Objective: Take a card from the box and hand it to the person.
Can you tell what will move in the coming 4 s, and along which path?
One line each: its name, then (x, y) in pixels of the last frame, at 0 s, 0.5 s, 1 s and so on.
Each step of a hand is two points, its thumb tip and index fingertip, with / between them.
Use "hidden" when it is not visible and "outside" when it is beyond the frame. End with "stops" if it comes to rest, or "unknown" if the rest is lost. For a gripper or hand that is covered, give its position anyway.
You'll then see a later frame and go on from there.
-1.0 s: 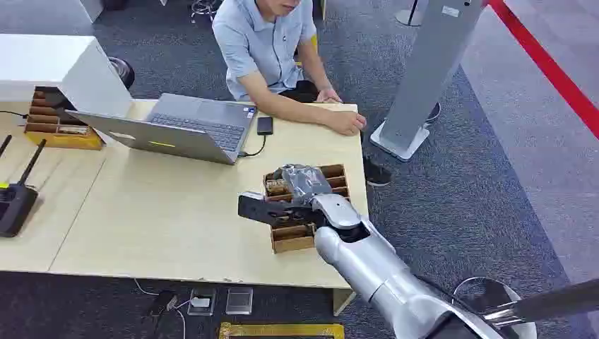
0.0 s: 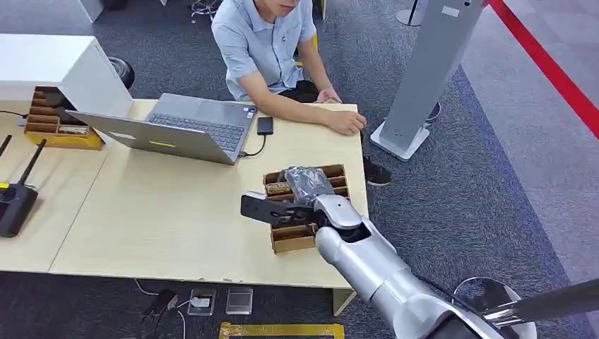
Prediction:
small tan card: (284, 187) (285, 193) (287, 195) (284, 193) (289, 170) (299, 133) (313, 112) (316, 127) (311, 132)
gray five-fingered robot hand: (289, 195)/(282, 176) (291, 198)/(285, 182) (290, 199)/(285, 187) (287, 197)/(283, 187) (295, 174)/(292, 164) (308, 137)/(308, 128) (324, 116)/(325, 108) (325, 132)/(326, 123) (321, 139)/(320, 126)
human hand on the left: (357, 115)/(365, 124) (357, 115)/(365, 124) (357, 115)/(365, 124) (357, 115)/(365, 124) (353, 112)/(361, 121) (346, 108)/(355, 117) (331, 99)/(336, 113) (316, 117)/(315, 133) (311, 126)/(314, 137)

